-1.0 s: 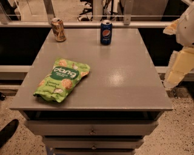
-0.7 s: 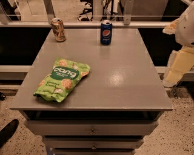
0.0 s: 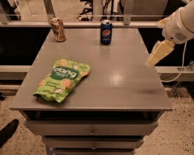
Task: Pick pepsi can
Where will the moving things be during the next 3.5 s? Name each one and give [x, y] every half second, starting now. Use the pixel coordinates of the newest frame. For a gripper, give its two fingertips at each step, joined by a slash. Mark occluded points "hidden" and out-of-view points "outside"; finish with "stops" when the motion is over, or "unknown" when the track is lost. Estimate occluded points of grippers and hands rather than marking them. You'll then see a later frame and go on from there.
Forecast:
blue pepsi can: [106, 33] [106, 33] [106, 33] [106, 33] [106, 33] [106, 33] [105, 31] [105, 29]
robot gripper: [147, 65]/[156, 25] [130, 53]/[143, 22] [115, 45]/[129, 24] [105, 39]/[116, 24] [99, 36]/[108, 24] [98, 34]/[104, 26] [99, 31]/[102, 26] [98, 29]/[101, 24]

